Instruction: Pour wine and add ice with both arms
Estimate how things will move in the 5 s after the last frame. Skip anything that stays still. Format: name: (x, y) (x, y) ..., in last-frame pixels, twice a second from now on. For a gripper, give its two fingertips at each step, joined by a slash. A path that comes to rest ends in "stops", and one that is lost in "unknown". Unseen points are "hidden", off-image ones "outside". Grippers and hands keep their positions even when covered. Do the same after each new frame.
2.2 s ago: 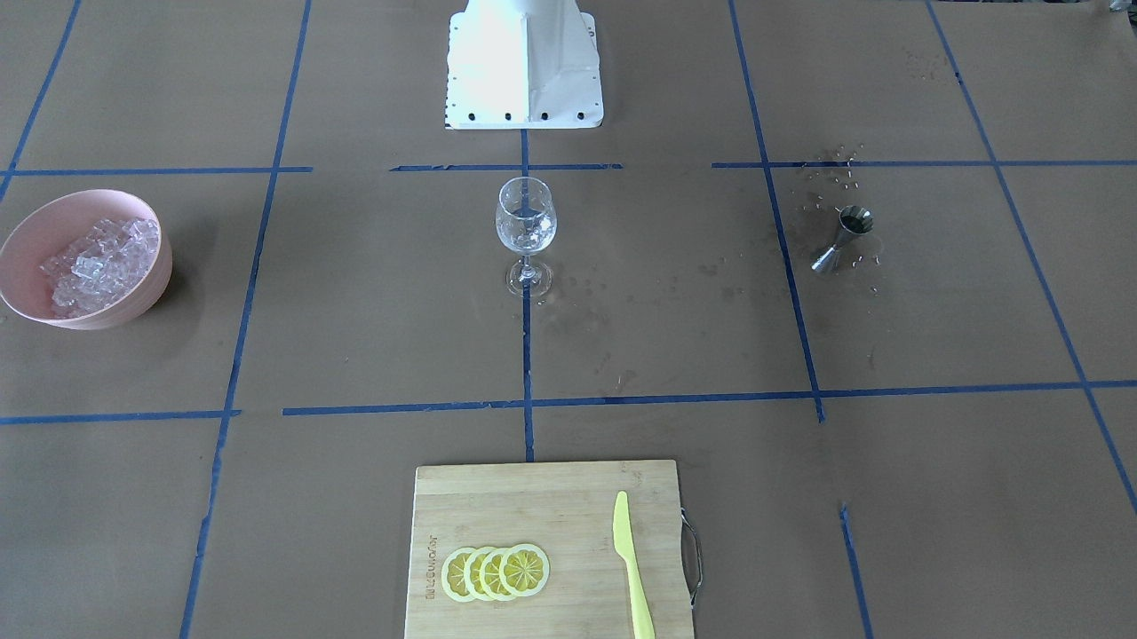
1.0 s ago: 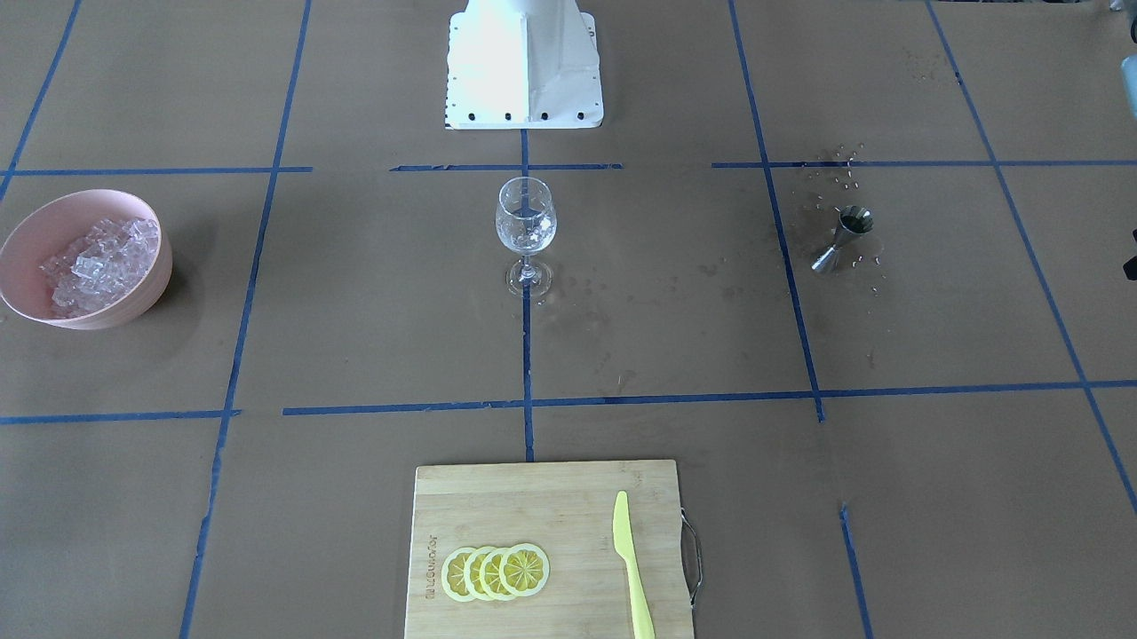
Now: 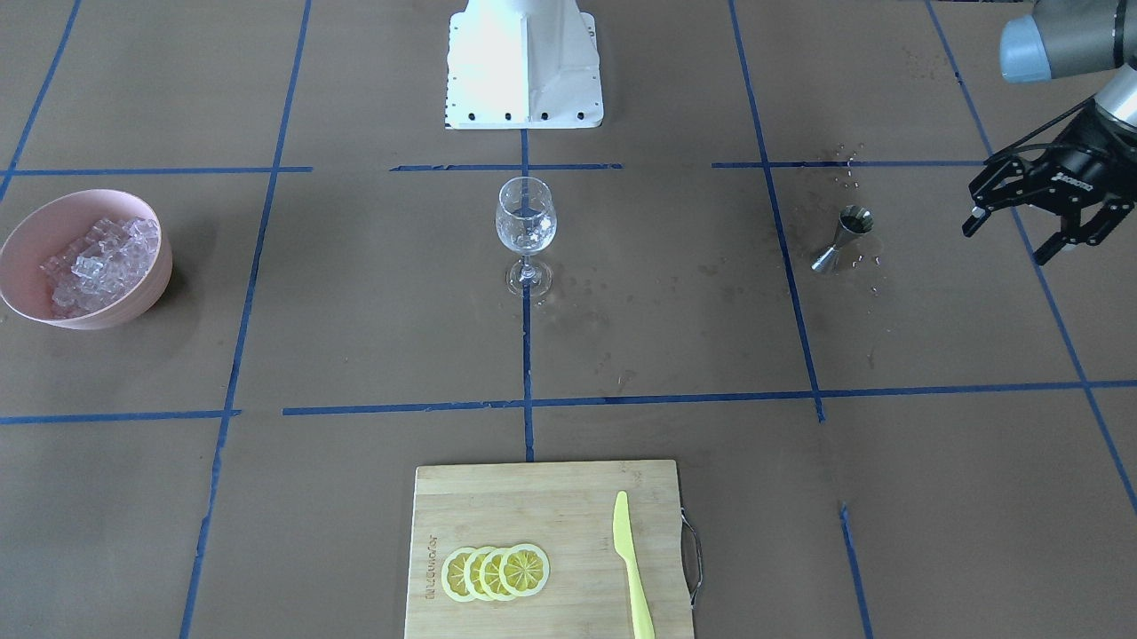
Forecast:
robot's left gripper: (1034, 260)/(967, 234) (967, 212)/(910, 186) (930, 186)/(878, 158) (880, 183)/(832, 159) (877, 193)/(828, 177) (881, 206)/(830, 193) (874, 224)/(819, 214) (872, 236)/(819, 229) (863, 245)/(817, 240) (859, 247)/(812, 242) (864, 251)/(819, 248)

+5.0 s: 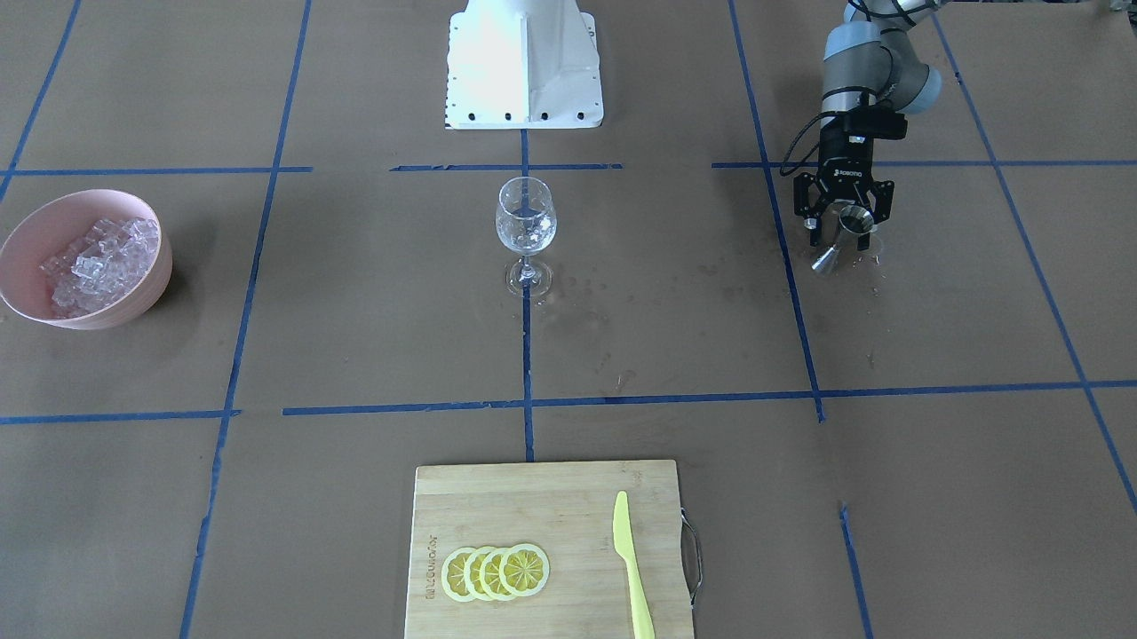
steel jigger: (842, 238) (840, 237) (838, 237) (822, 230) (762, 203) (702, 179) (649, 160) (624, 164) (599, 168) (584, 176) (582, 188)
robot's left gripper: (864, 251)/(819, 247) (865, 254)/(823, 251) (847, 257)/(830, 256) (834, 251)/(820, 250) (754, 226)/(740, 223) (678, 199)/(662, 195) (647, 180)/(631, 176) (611, 184)/(595, 181) (593, 187)/(579, 186) (592, 196)/(579, 197) (590, 212)/(579, 213)

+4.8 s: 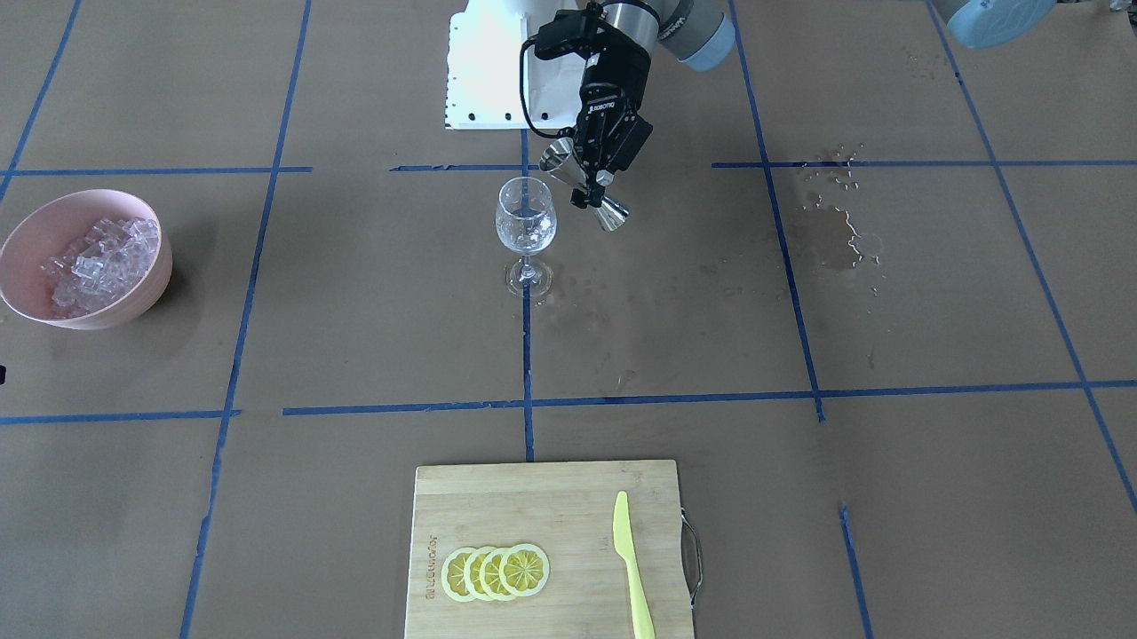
steel jigger: (583, 185) (580, 196) (579, 204) (579, 211) (576, 207) (578, 207) (583, 205) (588, 201) (608, 201) (674, 209) (752, 216)
robot's left gripper: (592, 208)/(580, 209) (586, 217)/(577, 219) (582, 228)/(576, 229) (583, 230)/(579, 230) (578, 225)/(576, 225) (581, 225)/(580, 226) (582, 229)/(583, 230) (584, 223)/(583, 224) (606, 223)/(597, 223) (685, 234)/(672, 232) (803, 238)/(789, 235)

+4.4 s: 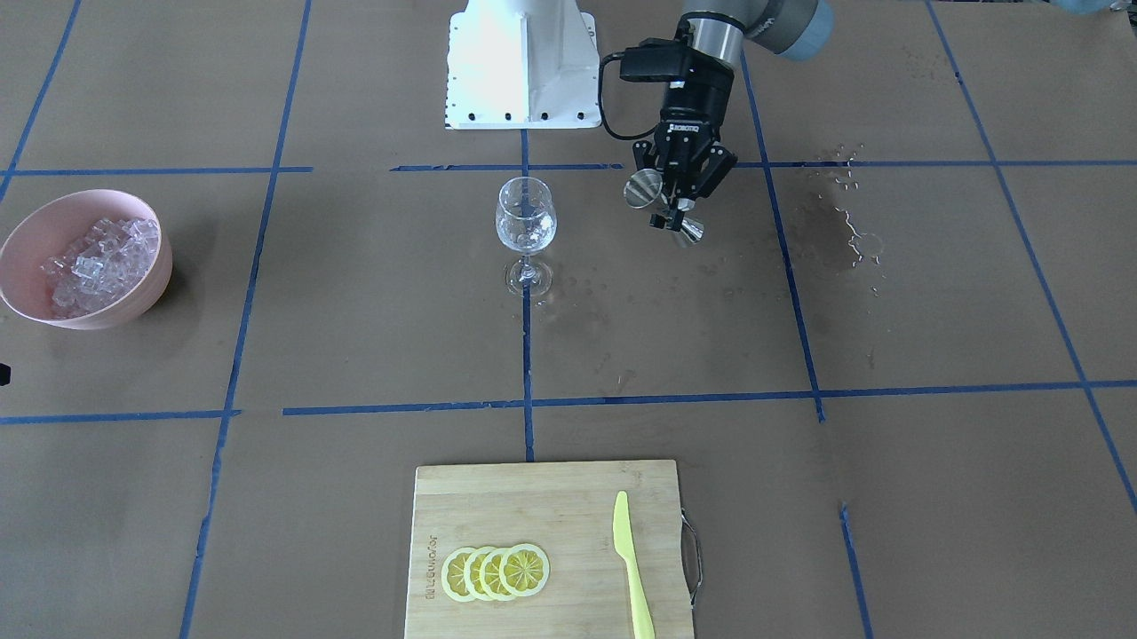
steel jigger: (663, 208) (740, 215) (817, 222) (894, 229) (891, 230) (885, 230) (878, 231) stops
robot's left gripper: (669, 232)/(656, 230) (786, 240)/(772, 237) (868, 239)/(853, 236) (892, 248)/(879, 244) (886, 252)/(873, 249) (878, 251)/(865, 247) (874, 250)/(859, 245) (883, 251)/(851, 242) (890, 247)/(840, 231) (890, 220)/(840, 200) (901, 194)/(857, 171)
robot's right gripper: (10, 379)/outside (12, 379)/outside (14, 379)/outside (17, 379)/outside (21, 379)/outside (28, 377)/outside (30, 377)/outside (32, 376)/outside (34, 374)/outside (35, 373)/outside (40, 348)/outside

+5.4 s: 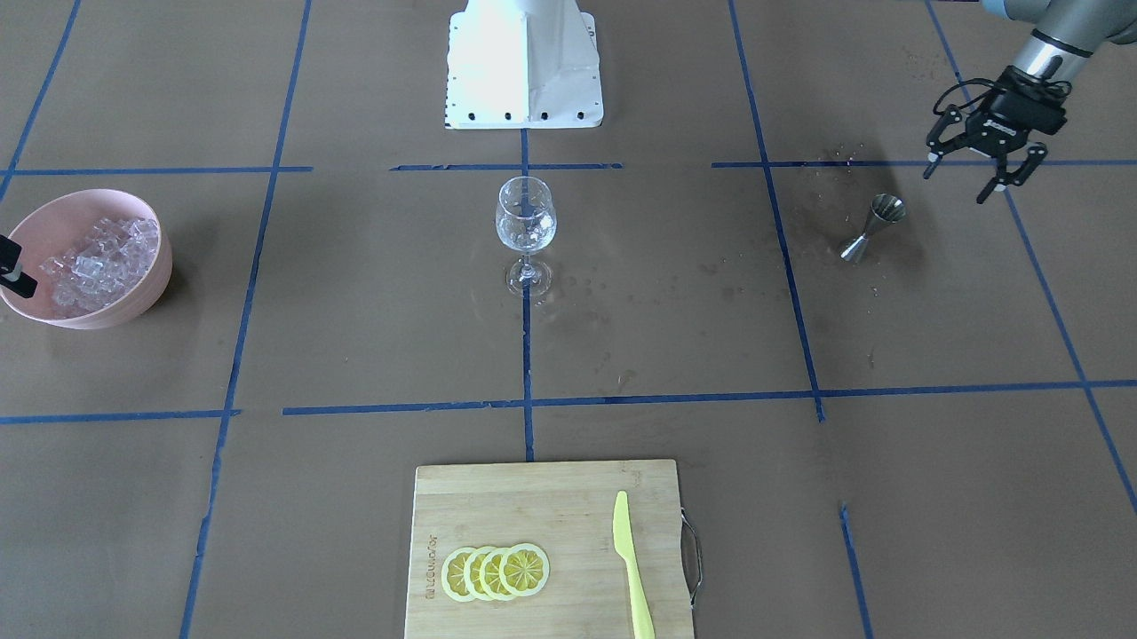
clear ice cube: (89, 268) (89, 268) (89, 268) (89, 268) (92, 270) (94, 257) (139, 236) (361, 191) (436, 183) (476, 183) (517, 183)
robot's left gripper: (977, 202)/(928, 179) (1054, 212)/(994, 189) (1061, 213)/(1003, 194) stops
robot's right gripper: (36, 293)/outside (32, 253)/outside (87, 256)/(24, 248) (111, 264)/(55, 257) (114, 273)/(72, 269) (97, 269)/(80, 267) (127, 250)/(111, 249) (388, 198)/(374, 197) (536, 172)/(521, 171) (543, 178)/(529, 177) (541, 189)/(526, 187)

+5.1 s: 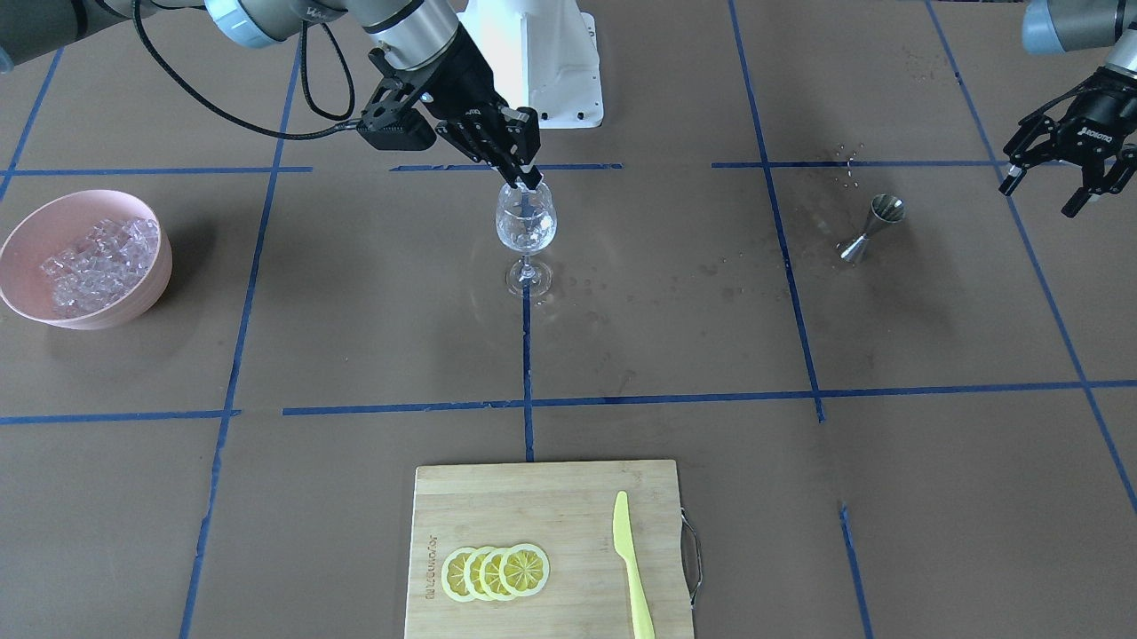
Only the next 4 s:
clear ice cube: (526, 183) (526, 214) (526, 226) stops
robot's left gripper: (1065, 215)/(1006, 195) (1065, 215)/(1006, 195) (1074, 217)/(1014, 198) outside/(1128, 233) outside outside outside outside outside
robot's right gripper: (540, 189)/(526, 188) (546, 190)/(499, 186) (397, 241)/(343, 231) (118, 287)/(54, 280) outside outside outside stops

